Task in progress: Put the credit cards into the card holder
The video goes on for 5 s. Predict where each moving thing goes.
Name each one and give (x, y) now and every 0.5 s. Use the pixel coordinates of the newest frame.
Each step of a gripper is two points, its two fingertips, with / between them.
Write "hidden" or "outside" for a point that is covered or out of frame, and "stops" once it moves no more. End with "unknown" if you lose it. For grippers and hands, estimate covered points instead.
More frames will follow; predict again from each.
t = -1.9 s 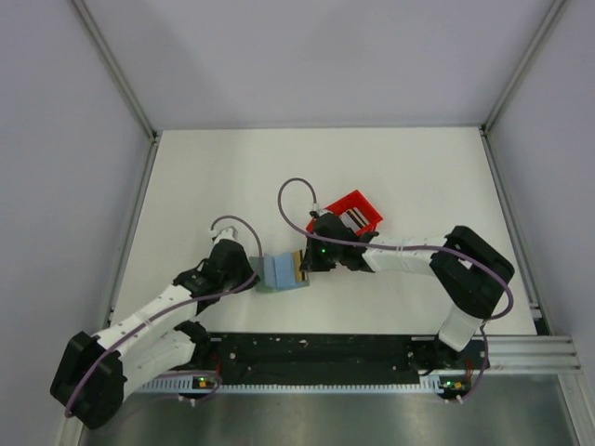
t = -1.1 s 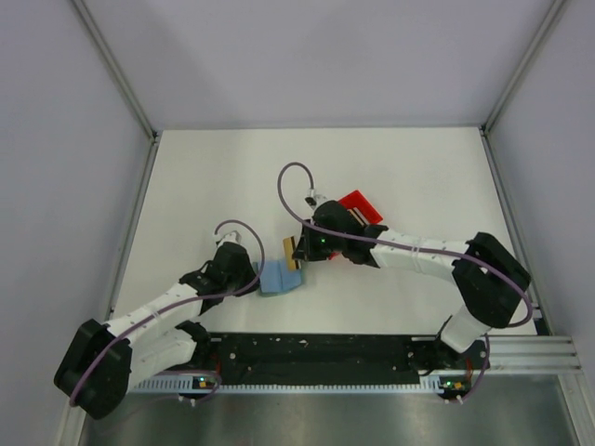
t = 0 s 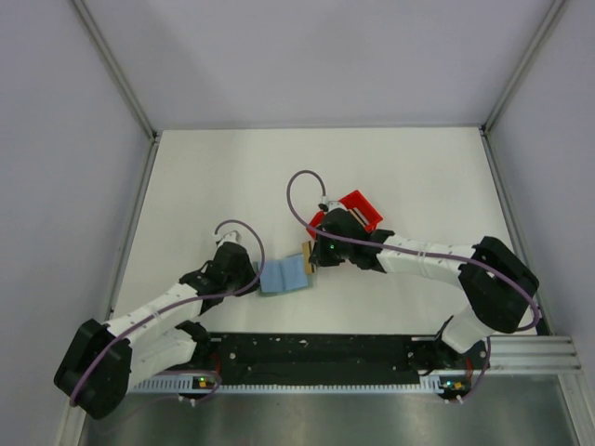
gold credit card with black stripe: (309, 257) (308, 267) (299, 267) (291, 271) (299, 273) (297, 272) (295, 272) (294, 273) (290, 274) stops
robot's right gripper: (310, 259)/(310, 259) (309, 268)/(309, 268) (294, 270)/(294, 270) (292, 272)/(292, 272) (301, 275)/(301, 275) (298, 274)/(298, 274) (297, 275)/(297, 275) (297, 275)/(297, 275) (292, 277)/(292, 277) (287, 277)/(293, 278) (289, 278)/(298, 278)

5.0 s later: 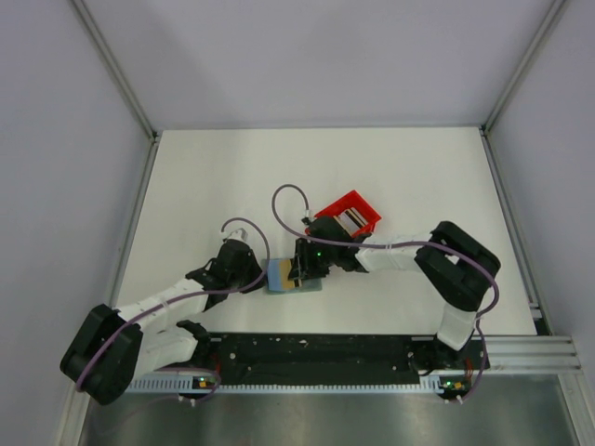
gold credit card with black stripe: (289, 274) (285, 275) stops
robot's right gripper: (289, 278)/(298, 278) (282, 282)/(291, 281) (281, 282)/(291, 280) (277, 282)/(287, 281) (278, 283)/(285, 282) (274, 282)/(282, 281) (278, 278)/(288, 277) (295, 263)/(306, 261) (327, 219)/(340, 218) (324, 234)/(336, 232) (320, 236)/(332, 234)

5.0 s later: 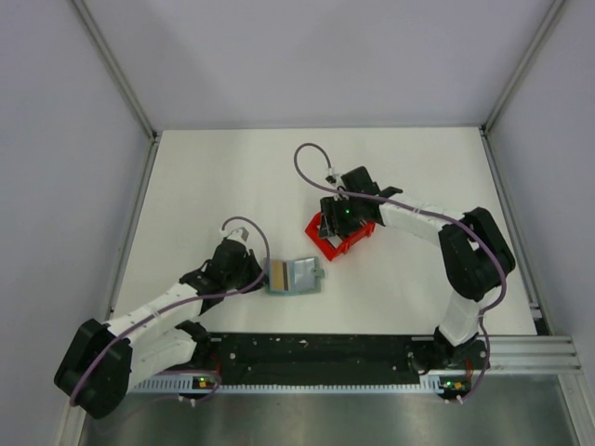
gold credit card with black stripe: hidden (334, 237) (333, 237) (333, 237) (333, 237) (331, 238) (329, 238) (325, 235) (324, 225) (304, 251) (320, 236)
red plastic bin: (342, 227) (340, 230) (339, 232) (338, 232) (338, 232) (336, 234) (333, 236) (328, 238) (327, 238) (325, 240) (345, 229)
robot's right gripper: (320, 237)/(332, 234) (317, 237)/(328, 235) (319, 235)/(325, 234) (324, 230)/(326, 230) (319, 234)/(328, 232) (317, 239)/(325, 239) (318, 240)/(321, 239) (321, 236)/(321, 236) (329, 220)/(329, 220) (303, 249)/(303, 249) (322, 232)/(322, 232)

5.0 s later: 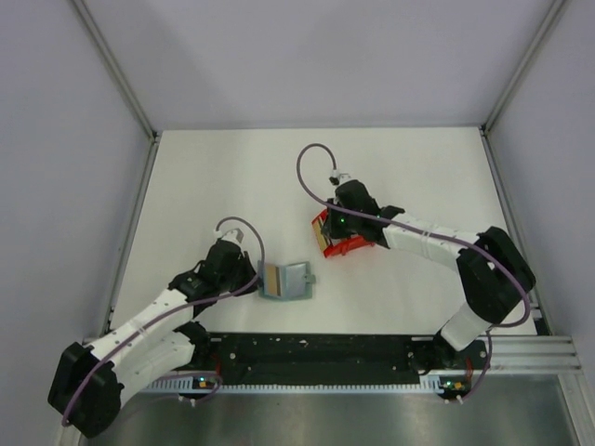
gold credit card with black stripe: (273, 281) (279, 277) (281, 277) (281, 277) (283, 277) hidden (301, 280) (297, 280) (300, 279) stops
gold credit card with black stripe: (322, 234) (288, 252) (280, 256) (278, 259) (281, 260) (283, 259) (281, 257) (294, 262) (296, 278) (292, 278) (288, 277)
robot's right gripper: (322, 231)/(322, 231) (290, 248)/(290, 248) (281, 255)/(281, 255) (279, 256)/(279, 256) (282, 256)/(282, 256) (288, 255)/(288, 255) (282, 252)/(282, 252) (294, 260)/(294, 260) (298, 276)/(298, 276) (296, 275)/(296, 275) (293, 274)/(293, 274)

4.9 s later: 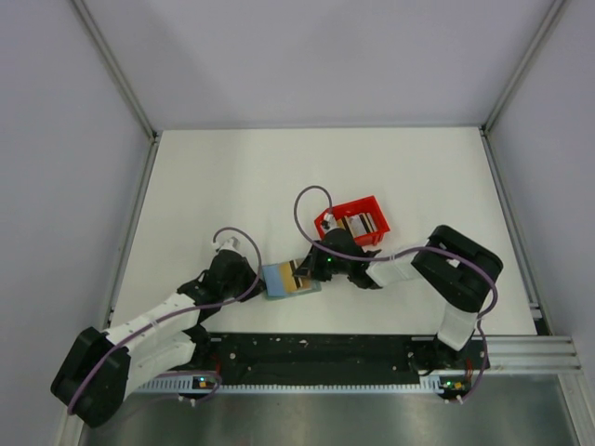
gold credit card with black stripe: (290, 277) (283, 278) (285, 280) (283, 280) stops
robot's right gripper: (295, 273)/(295, 273) (286, 277)/(286, 277) (286, 275)/(297, 276) (276, 281)/(287, 280) (282, 276)/(293, 274) (314, 221)/(327, 220) (322, 226)/(335, 225) (326, 227)/(339, 226) (325, 227)/(338, 226) (322, 231)/(335, 231) (327, 230)/(340, 229)

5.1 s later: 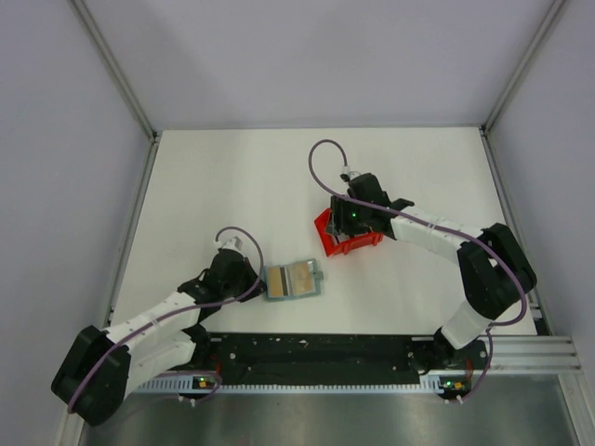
red plastic bin: (351, 228) (343, 230) (342, 231) (337, 232) (337, 232) (337, 232) (335, 233) (333, 234) stops
robot's right gripper: (327, 230)/(340, 230) (321, 236)/(333, 235) (308, 236)/(319, 235) (303, 238)/(315, 235) (307, 232)/(320, 229) (314, 231)/(327, 230) (311, 236)/(323, 235) (312, 234)/(325, 233) (306, 237)/(317, 235) (309, 241)/(313, 240) (314, 237)/(314, 237)

